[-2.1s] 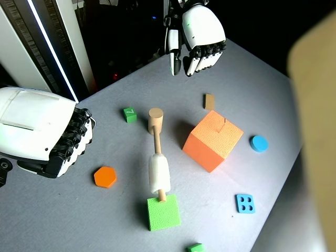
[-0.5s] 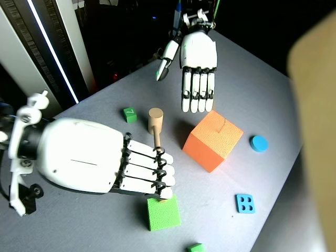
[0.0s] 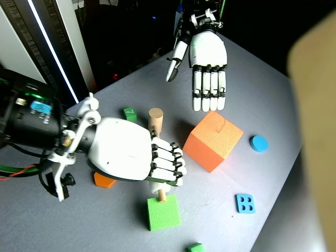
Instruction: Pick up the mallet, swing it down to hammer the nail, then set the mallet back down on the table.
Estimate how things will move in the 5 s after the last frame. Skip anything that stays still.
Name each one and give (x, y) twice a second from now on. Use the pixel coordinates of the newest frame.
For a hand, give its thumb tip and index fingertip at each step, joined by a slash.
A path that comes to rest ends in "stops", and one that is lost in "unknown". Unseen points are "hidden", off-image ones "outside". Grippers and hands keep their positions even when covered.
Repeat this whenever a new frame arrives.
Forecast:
wooden mallet with white grip: (158, 155) (158, 155) (158, 155) (158, 155) (158, 156) (159, 156) (159, 156) (161, 155) (157, 154) (151, 152) (142, 149)
left robot hand: (144, 144)/(182, 153) (155, 150)/(187, 159) (162, 153)/(191, 161) (165, 155)/(190, 163) (166, 157)/(190, 166) (166, 157)/(188, 167) (165, 156)/(184, 164) (164, 155)/(177, 161) (160, 153)/(169, 159) (155, 150)/(161, 156) (146, 145)/(152, 152)
right robot hand: (168, 81)/(197, 110) (174, 84)/(203, 113) (175, 89)/(205, 118) (176, 91)/(206, 120) stops

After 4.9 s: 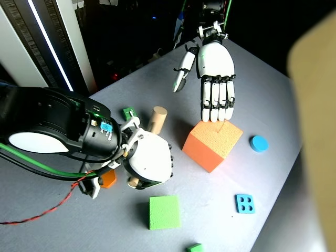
wooden mallet with white grip: (145, 150) (129, 149) (154, 143) (193, 142) (214, 143) (223, 144) (222, 140) (224, 138) (209, 153) (196, 165) (193, 164)
left robot hand: (149, 146)/(155, 153) (133, 142)/(139, 149) (158, 134)/(164, 144) (196, 131)/(204, 143) (218, 133)/(227, 144) (227, 134)/(236, 146) (225, 132)/(233, 144) (227, 131)/(235, 144) (211, 145)/(218, 158) (196, 157)/(202, 170) (192, 157)/(199, 169)

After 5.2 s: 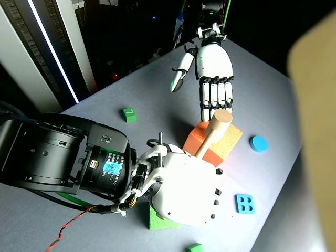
wooden mallet with white grip: (193, 164) (189, 167) (178, 164) (158, 143) (141, 152) (151, 146) (151, 145) (150, 147) (150, 155) stops
left robot hand: (191, 156)/(198, 169) (188, 160)/(195, 174) (177, 155)/(183, 169) (154, 132)/(168, 148) (142, 144)/(148, 154) (153, 141)/(158, 148) (152, 139)/(158, 147) (151, 141)/(161, 149) (150, 143)/(171, 154) (132, 141)/(158, 152) (106, 135)/(134, 147)
right robot hand: (172, 91)/(205, 121) (172, 91)/(205, 121) (172, 91)/(205, 121) (173, 91)/(205, 122) (175, 89)/(207, 121) (179, 84)/(213, 117) (181, 75)/(217, 109) (180, 72)/(216, 107) (176, 70)/(211, 106) (170, 69)/(203, 106) (163, 68)/(194, 105)

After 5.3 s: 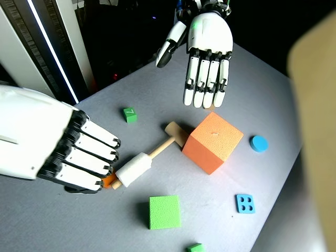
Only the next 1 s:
left robot hand: (88, 131)/(118, 143) (87, 134)/(101, 142) (86, 136)/(83, 142)
right robot hand: (158, 67)/(187, 105) (163, 71)/(185, 94) (168, 76)/(183, 82)

